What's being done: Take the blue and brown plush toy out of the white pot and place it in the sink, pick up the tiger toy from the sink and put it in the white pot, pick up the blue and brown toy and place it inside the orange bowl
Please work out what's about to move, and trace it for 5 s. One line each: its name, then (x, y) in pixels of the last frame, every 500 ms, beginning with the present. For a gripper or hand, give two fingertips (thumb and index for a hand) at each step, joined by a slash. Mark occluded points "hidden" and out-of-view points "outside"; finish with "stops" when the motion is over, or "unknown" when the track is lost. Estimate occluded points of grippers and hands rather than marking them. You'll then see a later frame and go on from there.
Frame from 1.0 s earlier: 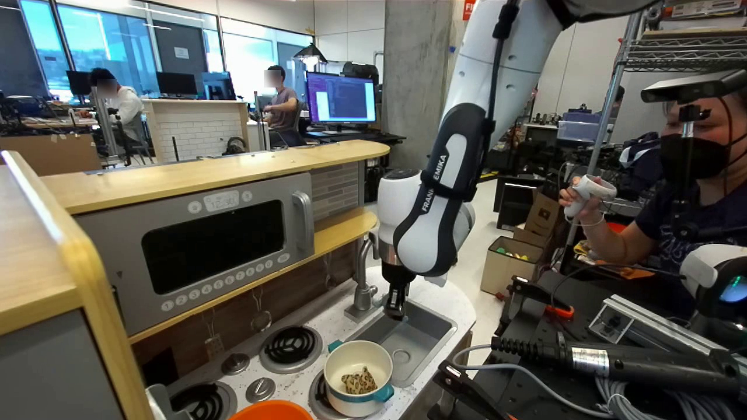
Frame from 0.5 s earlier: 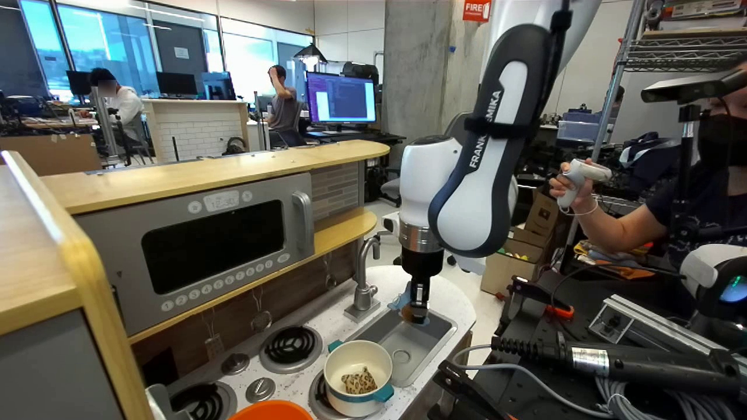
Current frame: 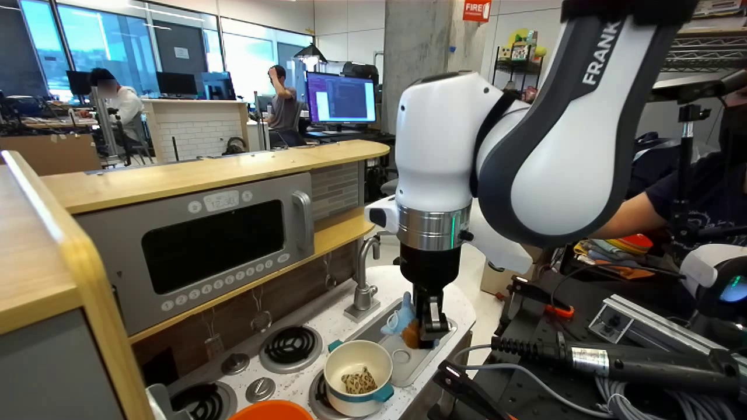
blue and brown plush toy: (407, 324) (375, 346) (341, 370) (301, 413) hidden hidden hidden hidden hidden hidden hidden
operator's hand: outside outside outside (438, 231)/(419, 244) (427, 236)/(414, 253) (440, 231)/(420, 236) (483, 209)/(466, 220) (531, 178)/(517, 196) (582, 150)/(567, 167) (624, 162)/(608, 175) (666, 173)/(648, 183)
gripper: (424, 339)/(425, 345) (399, 361)/(401, 368) (364, 372)/(364, 379) (322, 410)/(321, 417) outside outside (284, 408)/outside (322, 373)/outside (394, 319)/(393, 361) (452, 260)/(446, 285) (500, 242)/(495, 262)

